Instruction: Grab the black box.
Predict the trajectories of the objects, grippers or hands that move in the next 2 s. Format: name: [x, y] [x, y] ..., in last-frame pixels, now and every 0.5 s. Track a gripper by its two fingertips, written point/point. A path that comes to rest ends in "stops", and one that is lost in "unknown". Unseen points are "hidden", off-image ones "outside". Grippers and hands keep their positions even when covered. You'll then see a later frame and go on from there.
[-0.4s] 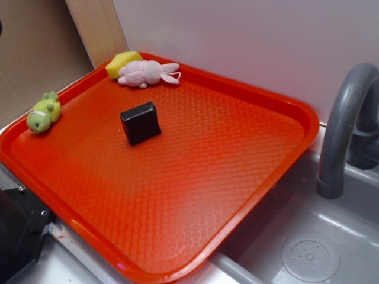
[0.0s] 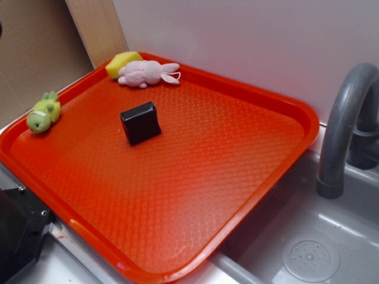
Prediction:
black box: [140, 123] [140, 123] [140, 123] [140, 126] [112, 63]
robot's right gripper: outside [54, 42]/[78, 61] [127, 101]/[145, 122] [142, 129]/[156, 144] [117, 74]/[132, 83]

